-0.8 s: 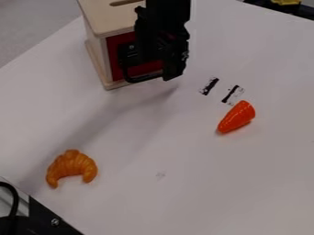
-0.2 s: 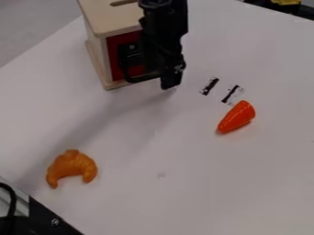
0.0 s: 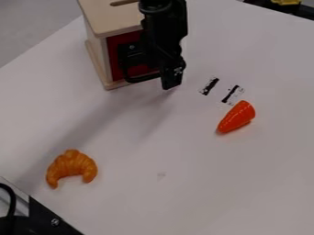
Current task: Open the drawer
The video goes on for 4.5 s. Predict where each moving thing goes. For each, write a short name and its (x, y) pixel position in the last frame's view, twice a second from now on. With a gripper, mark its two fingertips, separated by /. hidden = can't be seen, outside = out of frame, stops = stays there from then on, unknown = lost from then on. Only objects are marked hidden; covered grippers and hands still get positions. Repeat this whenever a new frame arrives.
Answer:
red wooden drawer with black handle: (137, 43) (137, 43) (137, 43) (139, 47) (142, 54) (146, 62) (148, 66) (151, 71) stops
black robot gripper: (169, 88)/(153, 68) (170, 94)/(157, 70) (167, 89)/(161, 78) (168, 94)/(164, 85) (170, 101)/(167, 94) (175, 112)/(172, 104) (177, 116)/(174, 108) (181, 128)/(176, 116) (186, 145)/(173, 114) (192, 143)/(176, 113)

